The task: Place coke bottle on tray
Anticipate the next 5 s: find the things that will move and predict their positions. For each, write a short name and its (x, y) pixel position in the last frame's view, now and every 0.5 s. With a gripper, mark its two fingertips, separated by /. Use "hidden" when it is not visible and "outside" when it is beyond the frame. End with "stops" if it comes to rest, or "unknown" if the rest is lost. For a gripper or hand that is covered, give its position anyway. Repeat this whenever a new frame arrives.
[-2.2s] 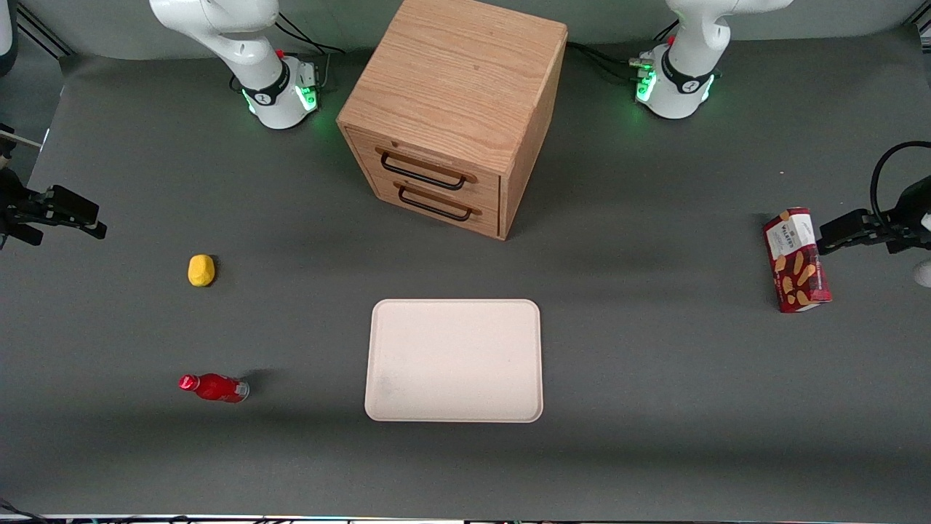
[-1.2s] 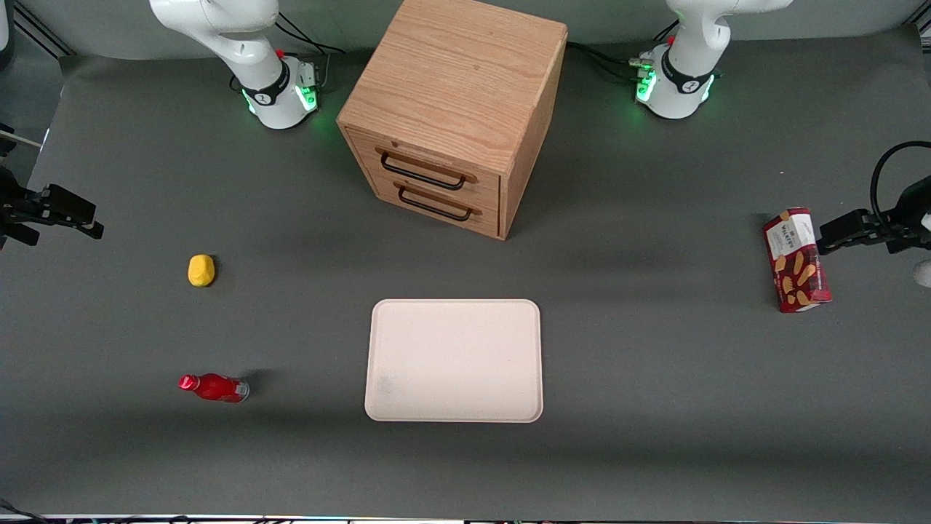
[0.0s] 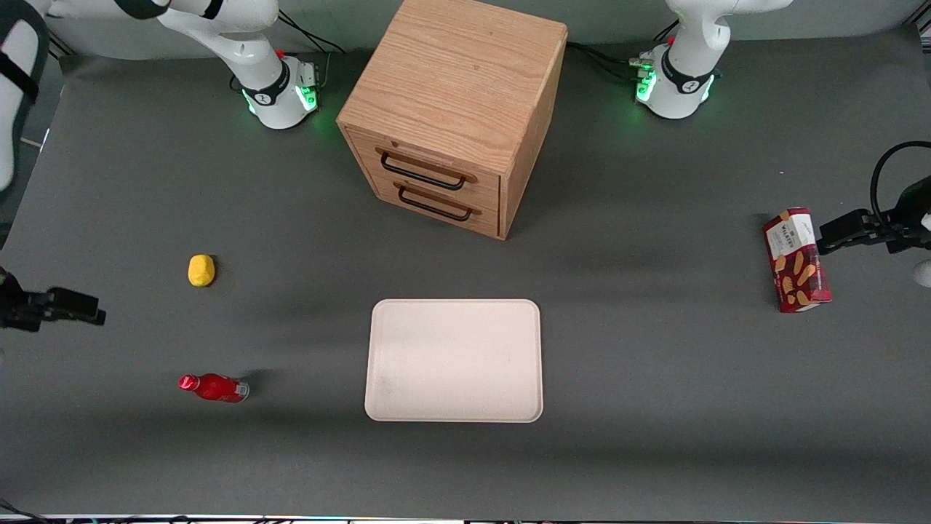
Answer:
red coke bottle: (215, 387) (215, 387) (215, 387) (215, 387) (215, 387) (215, 387) (215, 387) (215, 387) (209, 383) (186, 365) (147, 328)
gripper: (42, 321)/(101, 316) (51, 358)/(110, 351) (75, 375)/(131, 369) (122, 387)/(171, 381) (160, 392)/(205, 386) (171, 391)/(215, 385) (172, 392)/(215, 386) (185, 392)/(203, 389) (185, 391)/(200, 389) (158, 374)/(174, 372) (104, 328)/(123, 325)

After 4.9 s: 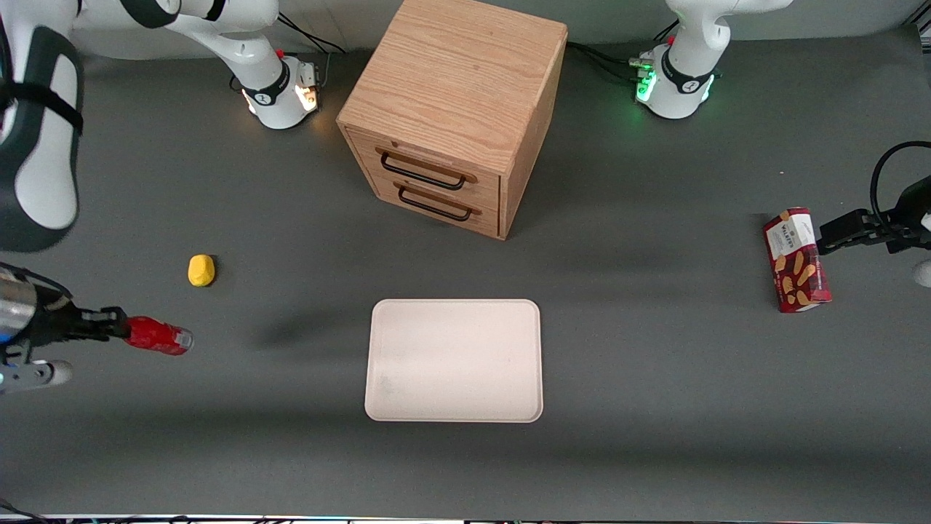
red coke bottle: (151, 335) (120, 288) (169, 280) (275, 286) (344, 281) (363, 324) (369, 359) (374, 365) stops
gripper: (112, 336)/(130, 334) (63, 273)/(83, 270) (110, 274)/(129, 271) (245, 280)/(263, 280) (317, 266)/(335, 268) (334, 317)/(350, 319) (344, 353)/(358, 356) (354, 362)/(368, 365) (356, 363)/(370, 366) (349, 363)/(380, 369) (322, 340)/(369, 349)

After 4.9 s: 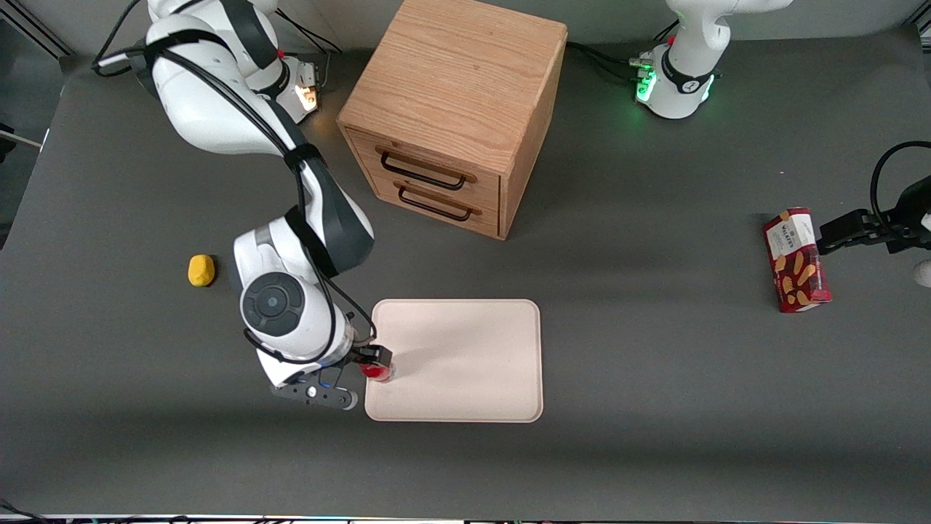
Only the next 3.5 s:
gripper: (334, 354)/(379, 362) (281, 290)/(335, 300) (238, 244)/(296, 256) (112, 242)/(173, 246) (64, 241)/(124, 241) (53, 254)/(112, 254) (44, 253)/(103, 252) (42, 253)/(102, 253)

